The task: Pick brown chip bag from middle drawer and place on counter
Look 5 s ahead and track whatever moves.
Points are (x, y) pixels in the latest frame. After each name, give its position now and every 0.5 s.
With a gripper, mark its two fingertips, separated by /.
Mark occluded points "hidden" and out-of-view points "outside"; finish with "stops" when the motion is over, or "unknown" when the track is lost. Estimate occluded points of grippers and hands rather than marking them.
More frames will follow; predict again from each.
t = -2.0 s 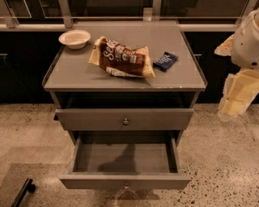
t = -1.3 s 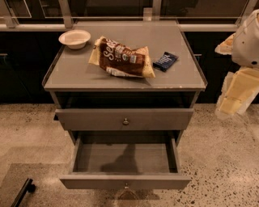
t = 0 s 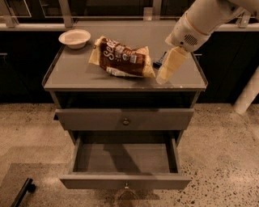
brown chip bag: (121, 59) (121, 59) (121, 58) (121, 58) (121, 59) (115, 61) (112, 65) (112, 65) (121, 67) (135, 70) (149, 73)
robot gripper with yellow fingers: (160, 81)/(167, 42) (147, 78)/(153, 45) (138, 79)/(144, 49) (131, 82)/(137, 52) (130, 82)/(136, 54) (131, 77)/(134, 63) (130, 76)/(132, 70) (131, 73)/(133, 67) (142, 73)/(143, 68) (158, 76)/(159, 70) (173, 78)/(174, 72)

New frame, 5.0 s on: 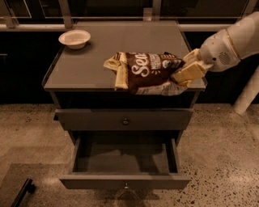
brown chip bag: (149, 73) (151, 83) (151, 89) (155, 105) (156, 125) (154, 130) (151, 136) (152, 144) (152, 148) (154, 151) (155, 152)
robot gripper with yellow fingers: (173, 78)/(174, 72) (175, 88)/(176, 82) (173, 95)/(174, 89) (174, 113)/(176, 108) (172, 136)/(174, 131) (169, 142)/(171, 137) (166, 148)/(168, 144) (165, 153)/(168, 149) (166, 156)/(168, 152) (167, 158)/(169, 155) (167, 159)/(169, 155)

